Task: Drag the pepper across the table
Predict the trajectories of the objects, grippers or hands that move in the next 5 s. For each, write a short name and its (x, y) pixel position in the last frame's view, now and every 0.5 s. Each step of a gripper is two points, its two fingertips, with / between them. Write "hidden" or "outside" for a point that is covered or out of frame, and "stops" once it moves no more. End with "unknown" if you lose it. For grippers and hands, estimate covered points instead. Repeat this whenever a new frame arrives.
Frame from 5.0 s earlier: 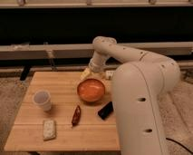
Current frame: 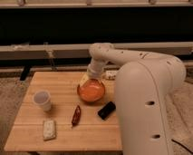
robot's right gripper: (81, 87)/(97, 82) (81, 88)/(97, 83) (81, 88)/(97, 83) (81, 89)/(96, 84) (80, 90)/(96, 84) (80, 91)/(96, 85) (80, 92)/(97, 87) (80, 94)/(97, 88) (80, 95)/(97, 90) (80, 96)/(97, 91) (80, 97)/(98, 93)

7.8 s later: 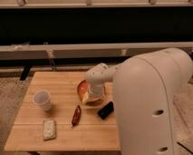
dark red chili pepper: (76, 116) (76, 116) (76, 116) (76, 116) (76, 116) (76, 116) (77, 116) (78, 117) (80, 116) (82, 115) (82, 113)
robot's right gripper: (84, 103)/(102, 99) (84, 103)/(102, 99) (85, 103)/(103, 99) (77, 106)/(96, 103) (71, 110)/(90, 107) (69, 111)/(88, 108) (71, 112)/(86, 109) (77, 111)/(81, 110) (80, 109)/(81, 109) (81, 108)/(82, 108) (81, 107)/(83, 106)

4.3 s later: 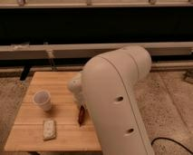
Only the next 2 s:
dark red chili pepper: (81, 115) (82, 114) (83, 113) (82, 111) (81, 109)
robot's right gripper: (81, 108)/(82, 108) (81, 107)/(83, 107) (82, 106)/(83, 105) (81, 104)/(82, 104) (80, 102)/(81, 102)

